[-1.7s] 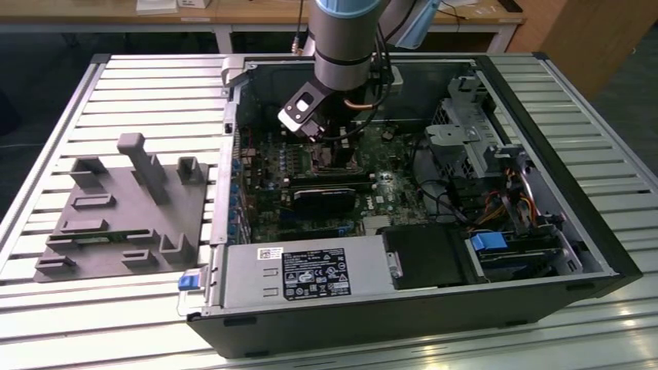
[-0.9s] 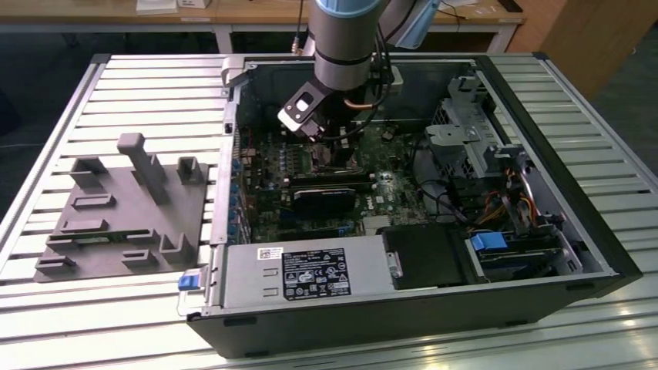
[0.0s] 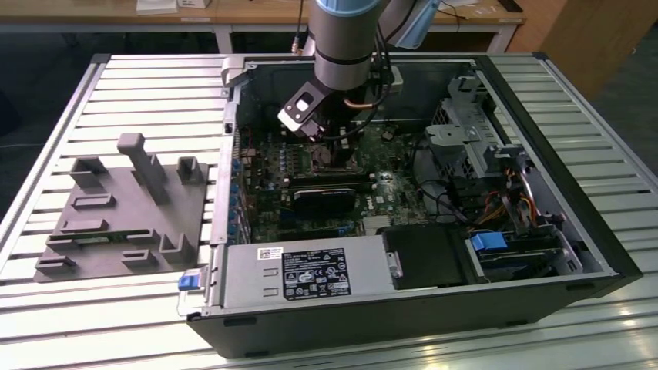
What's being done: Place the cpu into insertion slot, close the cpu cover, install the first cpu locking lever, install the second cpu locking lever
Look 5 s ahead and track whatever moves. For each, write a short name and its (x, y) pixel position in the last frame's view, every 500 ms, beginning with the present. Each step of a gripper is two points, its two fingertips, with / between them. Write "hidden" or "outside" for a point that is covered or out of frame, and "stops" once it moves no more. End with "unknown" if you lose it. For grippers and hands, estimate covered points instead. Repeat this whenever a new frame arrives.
gripper: (335, 169)/(332, 153) (336, 168)/(332, 152) (336, 166)/(332, 150) (336, 165)/(332, 149) (336, 164)/(333, 151) (335, 160)/(334, 155) (334, 158)/(334, 157) (334, 157)/(334, 157) (334, 154)/(334, 154) (333, 148)/(333, 148) (332, 149)/(332, 148)

